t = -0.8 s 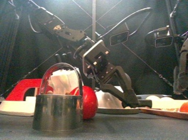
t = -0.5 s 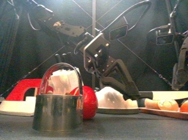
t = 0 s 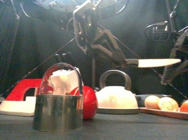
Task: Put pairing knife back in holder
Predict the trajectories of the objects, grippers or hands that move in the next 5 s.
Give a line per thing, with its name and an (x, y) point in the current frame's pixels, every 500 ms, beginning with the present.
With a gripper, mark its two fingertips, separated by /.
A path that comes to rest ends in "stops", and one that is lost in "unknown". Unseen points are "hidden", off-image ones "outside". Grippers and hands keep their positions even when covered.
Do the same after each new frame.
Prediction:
paring knife with white blade and black handle: (150, 63) (123, 30) (97, 33) (72, 35) (52, 40) (54, 53) (56, 57) (57, 60) (60, 61) (61, 62) (63, 63)
white knife holder: (67, 87) (67, 87) (67, 87) (67, 87) (67, 87) (67, 87) (67, 87) (68, 87) (69, 87) (70, 87) (71, 88)
left gripper: (122, 65)/(127, 63) (95, 30)/(99, 28) (74, 27)/(78, 25) (53, 24)/(57, 21) (37, 24)/(41, 22) (40, 37)/(44, 35) (42, 41)/(46, 39) (43, 44)/(48, 42) (47, 46)/(51, 44) (48, 47)/(53, 45) (50, 48)/(54, 46)
right gripper: (162, 83)/(165, 84) (139, 62)/(142, 63) (137, 61)/(139, 63) (135, 60)/(137, 62) (132, 61)/(134, 63) (127, 64)/(129, 66) (127, 64)/(129, 66) (127, 64)/(129, 66) (126, 64)/(129, 67) (120, 63)/(123, 66) (102, 68)/(105, 70)

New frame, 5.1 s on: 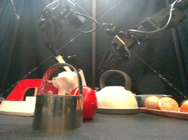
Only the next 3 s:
paring knife with white blade and black handle: (63, 63) (63, 63) (63, 63) (65, 64) (69, 68) (72, 73) (72, 76)
left gripper: (50, 49)/(55, 46) (50, 49)/(55, 46) (50, 49)/(55, 47) (53, 49)/(58, 47) (60, 54)/(64, 52) (64, 59)/(69, 58) (63, 61)/(71, 59)
right gripper: (99, 68)/(101, 71) (90, 80)/(92, 82) (85, 81)/(87, 83) (83, 79)/(86, 82) stops

